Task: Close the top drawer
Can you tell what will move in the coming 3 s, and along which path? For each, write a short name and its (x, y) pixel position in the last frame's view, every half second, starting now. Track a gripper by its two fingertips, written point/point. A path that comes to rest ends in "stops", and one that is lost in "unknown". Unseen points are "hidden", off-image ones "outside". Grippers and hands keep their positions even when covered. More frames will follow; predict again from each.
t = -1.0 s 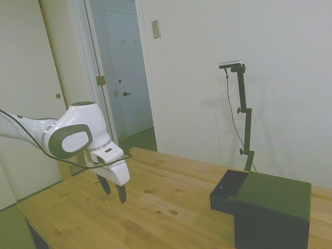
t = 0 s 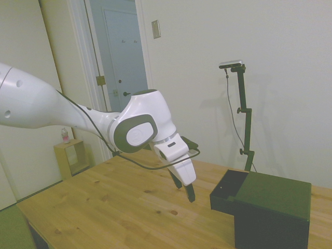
black drawer: (247, 199) (247, 199) (247, 199) (249, 200) (255, 201) (269, 205) (273, 206)
gripper: (191, 199)/(180, 186) (203, 198)/(196, 185) (205, 193)/(202, 185) (209, 194)/(209, 191) (219, 196)/(219, 196) (231, 202)/(231, 202) (229, 201)/(229, 201)

